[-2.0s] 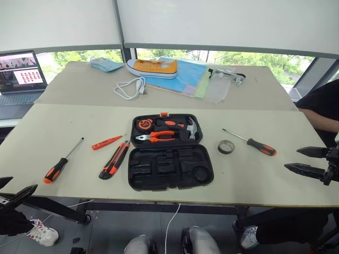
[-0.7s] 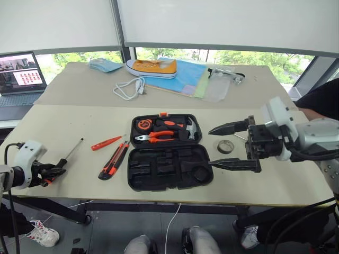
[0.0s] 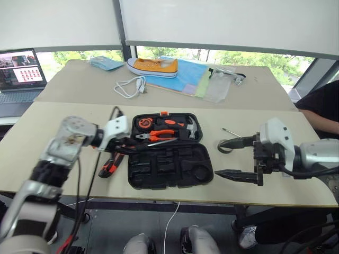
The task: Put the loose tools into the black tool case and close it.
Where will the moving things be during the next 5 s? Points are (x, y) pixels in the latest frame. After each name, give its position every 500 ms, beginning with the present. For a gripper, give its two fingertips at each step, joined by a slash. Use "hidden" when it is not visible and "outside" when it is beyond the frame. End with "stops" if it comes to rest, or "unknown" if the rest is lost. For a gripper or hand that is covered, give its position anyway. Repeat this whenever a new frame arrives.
black and orange screwdriver: (147, 146) (163, 148) (164, 149) (164, 149) (164, 150) (165, 150) (166, 150) (164, 149) (162, 150) (157, 150) (158, 149)
black and orange screwdriver: (253, 143) (253, 143) (253, 143) (253, 143) (253, 143) (253, 143) (253, 143) (253, 143) (253, 143) (223, 120) (195, 127)
black tool case: (169, 152) (169, 152) (170, 151) (170, 149) (171, 149) (171, 149) (172, 149) (170, 149) (168, 149) (163, 149) (164, 149)
left gripper: (142, 143)/(140, 152) (154, 148)/(151, 152) (159, 146)/(156, 149) (165, 143)/(163, 146) (167, 149)/(165, 152) (169, 149)/(166, 152) (169, 150)/(167, 152) (173, 125)/(173, 151) (173, 135)/(172, 161) (144, 143)/(145, 166) (134, 143)/(133, 167)
right gripper: (219, 146)/(215, 172) (219, 149)/(213, 175) (219, 148)/(212, 174) (218, 148)/(211, 174) (219, 147)/(211, 173) (220, 147)/(212, 171) (221, 147)/(212, 170) (270, 132)/(255, 148) (261, 140)/(252, 149) (232, 122)/(229, 128) (206, 128)/(204, 135)

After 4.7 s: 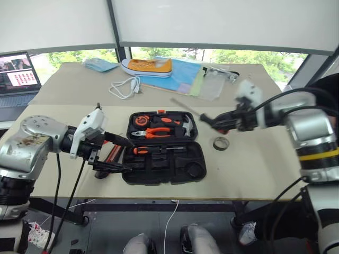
black and orange screwdriver: (202, 117) (190, 134) (177, 150) (173, 154) (173, 155) (172, 155) (174, 155) stops
orange voltage tester pen: (108, 142) (108, 142) (108, 142) (107, 142) (105, 142) (104, 141) (104, 141) (104, 141) (105, 140) (128, 141) (150, 151)
left gripper: (134, 146)/(132, 169) (133, 141)/(133, 165) (133, 137)/(133, 161) (120, 140)/(124, 162) (100, 149)/(108, 168) (80, 158)/(92, 174) (75, 155)/(87, 169) (91, 134)/(101, 149) (100, 138)/(105, 146) (122, 139)/(122, 145) (141, 148)/(139, 155)
right gripper: (214, 120)/(211, 126) (200, 134)/(199, 142) (187, 148)/(187, 157) (184, 145)/(183, 159) (185, 139)/(183, 153) (186, 133)/(183, 147) (192, 136)/(187, 156) (196, 137)/(189, 160) (202, 138)/(194, 163) (207, 148)/(199, 172) (206, 156)/(199, 181)

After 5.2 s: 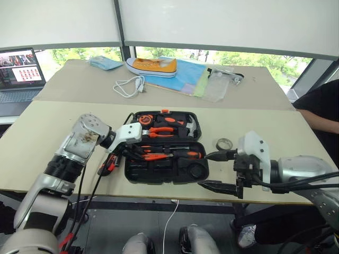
black and orange screwdriver: (160, 149) (161, 149) (162, 149) (162, 149) (163, 149) (163, 149) (164, 149) (164, 149) (166, 150) (167, 150) (164, 150)
orange and black utility knife: (113, 158) (113, 158) (113, 158) (114, 158) (115, 157) (116, 157) (116, 157) (116, 157) (118, 156) stops
left gripper: (145, 154)/(144, 160) (145, 152)/(142, 162) (152, 149)/(149, 156) (156, 148)/(154, 151) (156, 151)/(154, 154) (156, 149)/(154, 152) (155, 151)/(154, 154) (155, 154)/(153, 156) (108, 165)/(116, 173) (74, 171)/(91, 184) (106, 150)/(119, 162)
right gripper: (204, 157)/(198, 183) (203, 156)/(196, 181) (203, 156)/(195, 181) (204, 156)/(195, 181) (204, 156)/(195, 180) (204, 155)/(195, 179) (204, 155)/(195, 178) (204, 155)/(195, 178) (194, 149)/(188, 174) (184, 147)/(181, 172) (187, 150)/(184, 177)

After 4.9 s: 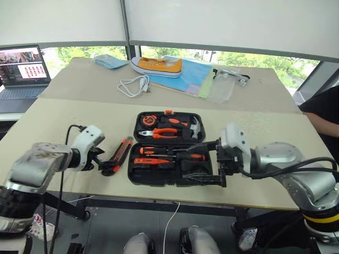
orange and black utility knife: (117, 157) (124, 146) (135, 139) (156, 160) (165, 174) stops
roll of black tape: hidden hidden (232, 149) (231, 148) (229, 148) (229, 148) (229, 148) (229, 148) (229, 148) (224, 145) (215, 153)
left gripper: (105, 152)/(119, 164) (113, 143)/(121, 155) (125, 137)/(127, 150) (148, 155)/(145, 169) (158, 167)/(154, 183) (159, 163)/(156, 170) (160, 169)/(157, 173) (161, 141)/(163, 157) (163, 127)/(165, 150) (161, 138)/(162, 162) (160, 143)/(160, 168)
right gripper: (186, 150)/(183, 176) (192, 153)/(188, 180) (197, 157)/(193, 184) (199, 159)/(193, 185) (200, 158)/(192, 185) (199, 159)/(192, 185) (200, 161)/(193, 187) (229, 151)/(217, 170) (234, 145)/(224, 158) (220, 144)/(216, 151) (210, 151)/(208, 162)

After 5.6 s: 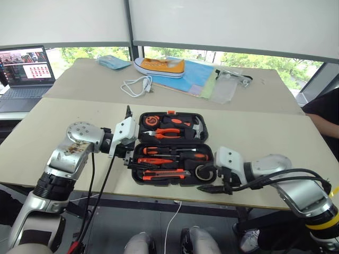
black and orange screwdriver: (167, 150) (167, 150) (167, 150) (168, 155) (168, 157) (167, 157) (166, 157) (166, 156) (170, 145) (171, 142) hidden
black and orange screwdriver: (182, 156) (182, 156) (182, 156) (182, 162) (182, 164) (182, 165) (181, 165) (181, 163) (184, 151) (183, 149) hidden
orange voltage tester pen: (156, 161) (156, 161) (156, 161) (156, 165) (156, 167) (155, 168) (154, 169) (155, 167) (159, 155) (159, 151) hidden
orange and black utility knife: (166, 174) (166, 174) (166, 174) (163, 179) (162, 181) (162, 183) (162, 183) (162, 181) (167, 168) (165, 163) hidden
roll of black tape: (204, 173) (204, 173) (204, 173) (203, 181) (203, 184) (203, 185) (203, 185) (203, 182) (206, 167) (203, 165) hidden
black tool case: (174, 150) (174, 150) (174, 150) (173, 155) (173, 157) (173, 158) (172, 158) (172, 155) (176, 138) (177, 137) (177, 145)
left gripper: (160, 142)/(160, 167) (132, 149)/(133, 159) (130, 153)/(130, 156) (133, 155)/(133, 159) (126, 150)/(128, 155) (139, 138)/(140, 142) (146, 130)/(145, 133) (142, 127)/(141, 130) (142, 115)/(141, 119) (139, 116)/(141, 121) (119, 127)/(127, 136)
right gripper: (200, 168)/(197, 188) (218, 151)/(215, 161) (216, 151)/(215, 155) (215, 165)/(215, 169) (226, 154)/(223, 160) (223, 138)/(213, 144) (213, 132)/(205, 136) (210, 130)/(208, 134) (212, 119)/(213, 124) (217, 125)/(216, 130) (226, 150)/(221, 162)

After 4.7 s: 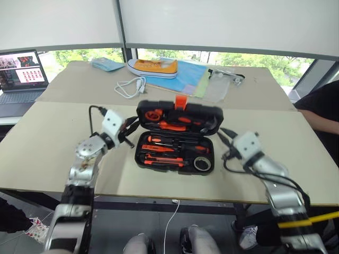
black tool case: (177, 137) (176, 152) (182, 154) (187, 153) (191, 152) (191, 152) (191, 152) (190, 151) (188, 148) (186, 148) (185, 148)
left gripper: (138, 116)/(140, 122) (102, 135)/(115, 149) (149, 121)/(149, 124) (150, 140)/(149, 143) (160, 144)/(159, 147) (175, 152)/(174, 155) (177, 152)/(176, 155) (179, 150)/(178, 153) (181, 144)/(180, 147) (182, 139)/(181, 141) (183, 135)/(182, 138)
right gripper: (220, 128)/(217, 133) (231, 170)/(224, 187) (206, 185)/(206, 188) (213, 163)/(212, 166) (225, 157)/(224, 160) (213, 167)/(213, 170) (211, 166)/(211, 169) (214, 162)/(214, 165) (212, 156)/(212, 158) (212, 151)/(212, 154) (210, 147)/(210, 149)

